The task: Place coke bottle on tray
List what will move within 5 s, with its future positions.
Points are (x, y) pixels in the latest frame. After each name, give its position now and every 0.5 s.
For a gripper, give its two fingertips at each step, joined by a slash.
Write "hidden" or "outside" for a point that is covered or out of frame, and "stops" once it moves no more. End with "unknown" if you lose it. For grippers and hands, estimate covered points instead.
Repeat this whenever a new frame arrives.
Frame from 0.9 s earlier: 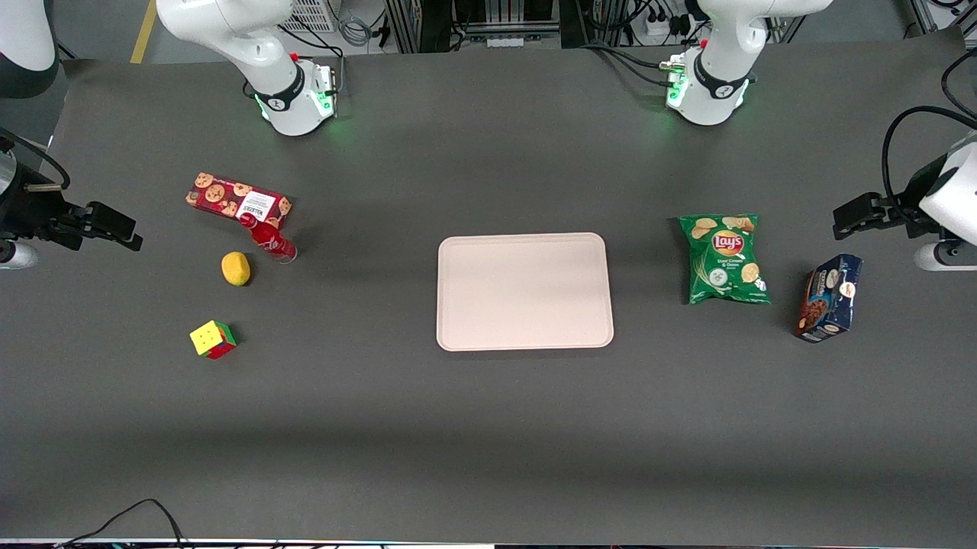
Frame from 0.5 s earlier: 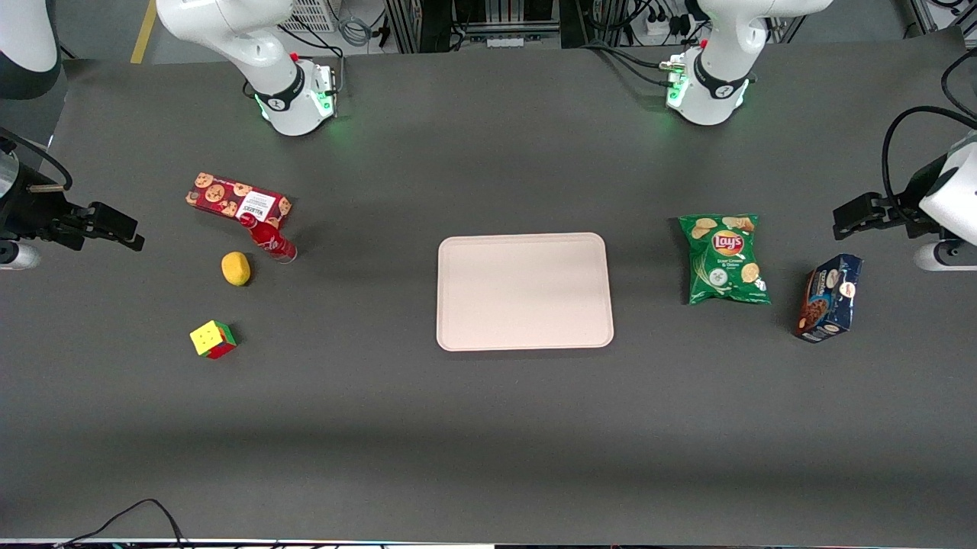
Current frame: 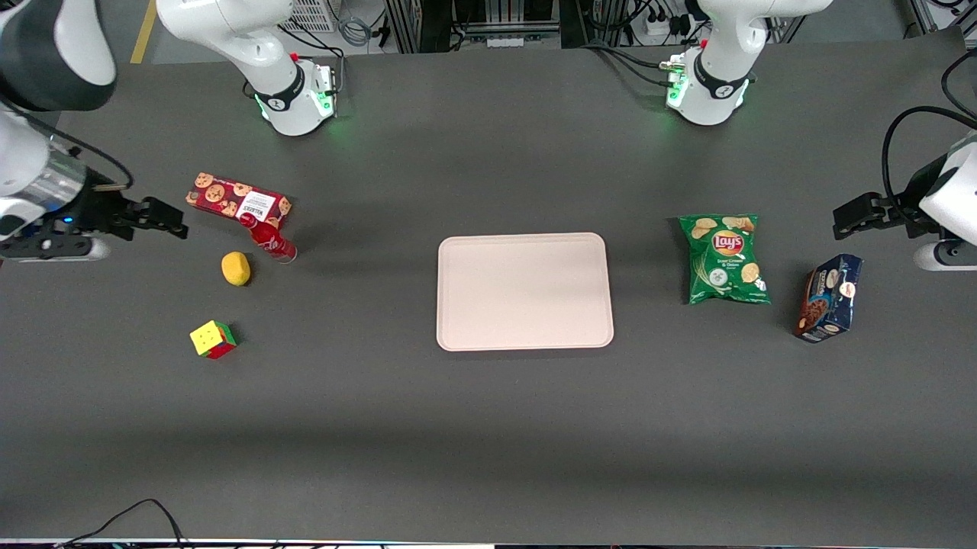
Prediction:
red coke bottle: (270, 238) (270, 238) (270, 238) (270, 238) (270, 238) (270, 238) (270, 238) (266, 235) (237, 222) (279, 224) (364, 237)
gripper: (136, 237)/(186, 235) (200, 227)/(244, 222) (224, 223)/(266, 217) (231, 222)/(270, 216) (233, 225)/(270, 219) (240, 226)/(267, 222) (247, 227)/(261, 224) (242, 222)/(256, 220) (200, 206)/(216, 204) (240, 195)/(258, 193) (349, 214)/(368, 213)

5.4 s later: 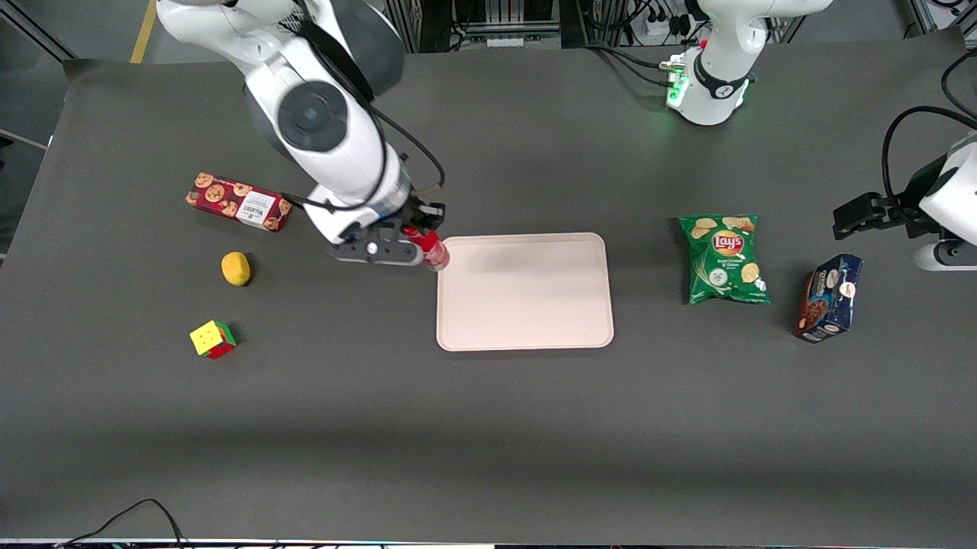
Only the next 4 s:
red coke bottle: (426, 246) (439, 259) (451, 272) (464, 285) stops
gripper: (409, 228)/(426, 229) (440, 256)/(456, 259) (451, 272)/(466, 275) (454, 276)/(469, 279) (445, 275)/(478, 281) (422, 277)/(468, 285) (307, 274)/(358, 277) (169, 248)/(221, 248) (119, 239)/(171, 235)

